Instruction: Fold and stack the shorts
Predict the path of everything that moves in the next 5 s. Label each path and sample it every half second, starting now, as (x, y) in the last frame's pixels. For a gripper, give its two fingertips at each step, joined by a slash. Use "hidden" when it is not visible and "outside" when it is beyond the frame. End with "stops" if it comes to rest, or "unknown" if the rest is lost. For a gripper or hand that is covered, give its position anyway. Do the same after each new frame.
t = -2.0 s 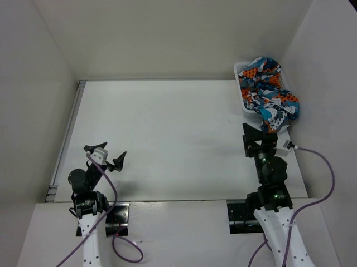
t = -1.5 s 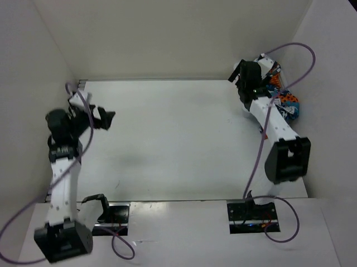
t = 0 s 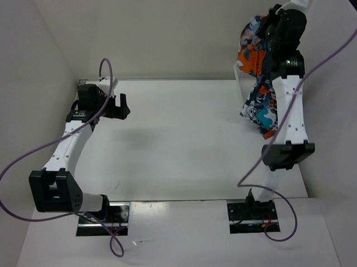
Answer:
colorful patterned shorts: (262, 81) (225, 96) (184, 122) (174, 128) (174, 127) (174, 124) (173, 119) (173, 120) (174, 119) (183, 119) (189, 123)
robot's left gripper: (113, 107)/(130, 111) (108, 97)/(126, 100) (106, 112)/(124, 115) (121, 136)/(137, 139) (125, 134)/(141, 138) (125, 134)/(141, 138) (126, 130)/(141, 134) (126, 123)/(141, 126) (128, 120)/(142, 123) (128, 118)/(142, 120) (141, 139)/(154, 141)
robot's right gripper: (261, 19)/(261, 19) (196, 17)/(196, 17) (168, 78)/(183, 76) (179, 142)/(192, 134) (161, 157)/(165, 152) (163, 130)/(163, 130) (197, 95)/(209, 96) (181, 127)/(193, 125) (177, 144)/(184, 142) (202, 129)/(202, 129) (213, 132)/(213, 132)

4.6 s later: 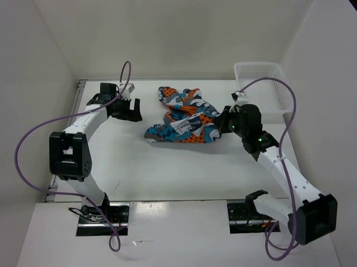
colorful patterned shorts: (186, 119) (190, 123) (192, 126) (188, 115) (172, 106) (173, 114) (173, 115) (172, 114) (164, 77) (164, 102) (169, 135)
robot's left gripper: (128, 117)/(142, 119) (143, 144)/(155, 147) (158, 146)/(159, 146) (143, 91)/(143, 91) (131, 132)/(137, 133) (118, 138)/(126, 138) (113, 134)/(124, 134) (120, 134)/(120, 134) (101, 52)/(101, 52) (112, 117)/(112, 117) (110, 166)/(112, 166)
robot's right gripper: (212, 121)/(212, 121) (214, 132)/(214, 132) (214, 132)/(214, 132) (207, 68)/(207, 68) (203, 109)/(205, 109) (206, 134)/(215, 136) (204, 139)/(214, 144) (204, 142)/(204, 142) (212, 48)/(212, 48) (211, 133)/(211, 133) (214, 150)/(218, 152)

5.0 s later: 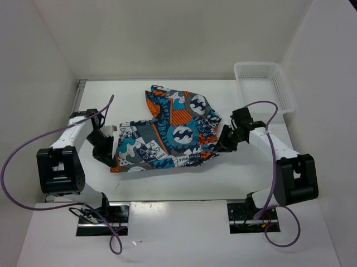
colorful patterned shorts: (169, 135) (168, 139) (168, 139) (167, 140) (166, 142) (166, 142) (166, 143) (164, 142) (160, 140) stops
robot's left gripper: (111, 166)/(112, 166) (114, 116)/(126, 116) (146, 101)/(157, 103) (146, 111)/(146, 111) (126, 125)/(134, 126) (129, 81)/(140, 83) (143, 101)/(153, 103) (148, 102)/(148, 102) (129, 103)/(133, 104) (117, 112)/(126, 112) (124, 117)/(133, 116)
robot's right gripper: (214, 149)/(217, 151) (216, 122)/(225, 126) (212, 114)/(220, 118) (214, 122)/(214, 122) (209, 120)/(214, 122) (208, 103)/(217, 105) (209, 116)/(218, 118) (211, 116)/(211, 116) (198, 108)/(198, 108) (200, 133)/(200, 133) (200, 134)/(200, 134)

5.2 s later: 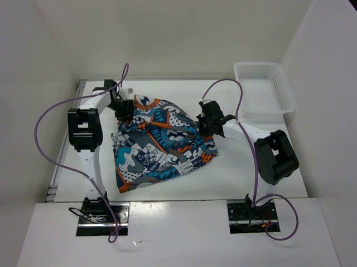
colorful patterned shorts: (159, 142) (160, 144) (161, 142) (163, 144) (163, 150) (163, 150) (163, 150) (163, 150) (163, 150) (162, 150) (162, 142)
robot's left gripper: (130, 122)/(135, 122) (133, 118)/(133, 118) (125, 90)/(125, 90) (122, 130)/(123, 130) (121, 156)/(126, 156) (112, 144)/(124, 143) (117, 134)/(126, 133) (127, 147)/(136, 146) (127, 149)/(135, 148) (131, 141)/(131, 141) (123, 106)/(123, 106)
robot's right gripper: (201, 134)/(201, 134) (202, 133)/(202, 133) (208, 117)/(208, 117) (214, 121)/(216, 122) (208, 135)/(218, 139) (210, 133)/(219, 140) (211, 134)/(220, 142) (209, 137)/(218, 144) (207, 138)/(213, 143) (209, 140)/(209, 140) (215, 108)/(215, 108)

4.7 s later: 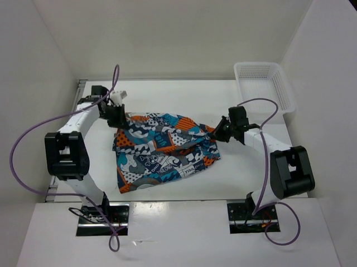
colorful patterned shorts: (161, 150) (164, 144) (168, 150) (171, 152) (171, 151) (170, 146) (168, 130) (167, 124) stops
robot's left gripper: (129, 128)/(129, 128) (122, 116)/(122, 116) (130, 168)/(132, 168) (127, 173)/(129, 174) (133, 152)/(137, 154) (136, 139)/(139, 140) (130, 108)/(138, 109) (123, 133)/(131, 134) (126, 136)/(131, 136) (129, 135)/(129, 135) (128, 118)/(128, 118)
robot's right gripper: (210, 136)/(210, 136) (216, 115)/(216, 115) (220, 144)/(221, 145) (221, 142)/(228, 145) (207, 132)/(210, 132) (201, 143)/(201, 143) (195, 110)/(197, 110) (207, 122)/(214, 125) (212, 124)/(222, 129) (215, 132)/(215, 132) (221, 125)/(221, 125)

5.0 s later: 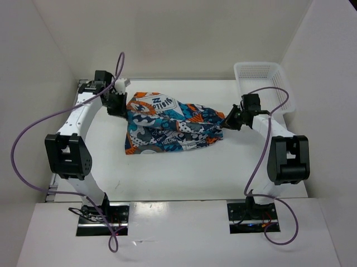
colorful patterned shorts: (170, 124) (171, 129) (172, 132) (172, 132) (174, 132) (180, 129) (179, 127) (169, 129) (165, 130) stops
robot's left gripper: (128, 118)/(128, 118) (132, 159)/(134, 159) (125, 156)/(131, 158) (125, 122)/(133, 123) (130, 117)/(137, 118) (127, 118)/(136, 120) (140, 124)/(148, 125) (146, 122)/(150, 122) (141, 119)/(148, 119) (131, 103)/(140, 104) (149, 119)/(157, 121)
robot's right gripper: (221, 125)/(221, 125) (218, 132)/(227, 141) (217, 134)/(225, 142) (218, 140)/(218, 140) (221, 136)/(222, 137) (227, 130)/(228, 131) (214, 108)/(215, 108) (154, 127)/(155, 126) (137, 134)/(146, 126) (158, 130)/(170, 123) (172, 144)/(181, 139)

